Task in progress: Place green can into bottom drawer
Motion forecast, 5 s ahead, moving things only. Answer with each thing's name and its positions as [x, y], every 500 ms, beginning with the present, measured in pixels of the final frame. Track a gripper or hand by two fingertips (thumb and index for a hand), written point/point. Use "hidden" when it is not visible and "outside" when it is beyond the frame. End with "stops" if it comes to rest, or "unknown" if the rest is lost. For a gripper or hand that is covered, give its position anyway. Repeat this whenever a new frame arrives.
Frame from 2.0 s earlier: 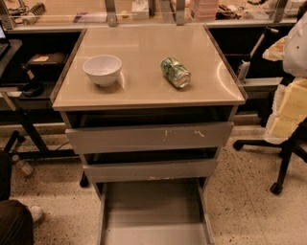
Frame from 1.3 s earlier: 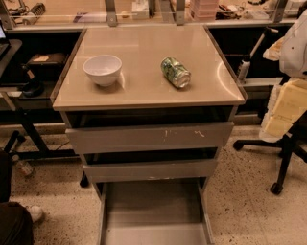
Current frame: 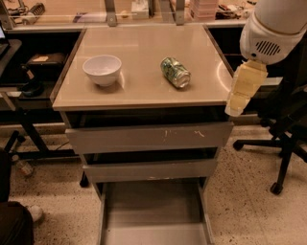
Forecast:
robot gripper: [232, 114]/[245, 41] [202, 97]/[217, 34] [185, 88]/[204, 33] [174, 84]/[199, 37] [163, 80]/[199, 50] [159, 81]/[196, 55] [156, 82]/[193, 59] [156, 84]/[189, 64] [161, 84]/[182, 69] [164, 84]/[177, 72] [164, 85]/[176, 72]
human hand: outside outside outside [12, 148]/[3, 149] [22, 150]/[10, 154] [25, 151]/[13, 155] [25, 154]/[14, 155] [14, 160]/[6, 161] outside outside outside

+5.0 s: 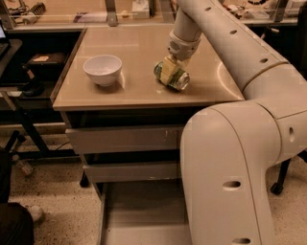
green can: [172, 76] [174, 77] [181, 80] [189, 90] [190, 104] [189, 107] [191, 122] [194, 160] [192, 176] [188, 182] [185, 187]
robot gripper: [164, 85]/[176, 72] [166, 86]/[179, 73] [173, 89]/[186, 77] [181, 99]/[194, 86] [180, 113]/[195, 101] [179, 115]/[194, 103] [181, 130]/[196, 118] [184, 167]/[199, 158] [182, 182]/[197, 175] [178, 186]/[192, 182] [175, 190]/[190, 187]

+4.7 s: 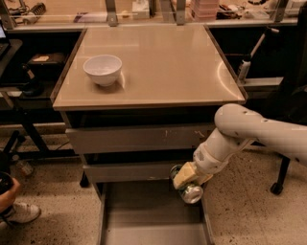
green can: [186, 184] [184, 188] [180, 196] [176, 205] [172, 211] [168, 215] [165, 218] [161, 224] [160, 227] [158, 228] [158, 229]
robot gripper: [176, 187]/[191, 184] [174, 191]/[189, 189] [170, 198]/[185, 197] [167, 206]/[180, 207] [163, 211]/[177, 213] [160, 214]/[173, 218] [157, 217]/[169, 222] [153, 222]/[166, 228] [152, 224]/[165, 231] [151, 224]/[164, 232] [151, 224]/[163, 234]
human hand: [13, 178]/[6, 181] outside [7, 163]/[10, 167] outside outside outside [1, 159]/[3, 164] [4, 154]/[11, 158] [4, 151]/[8, 156] [1, 147]/[5, 152] [5, 151]/[12, 156]

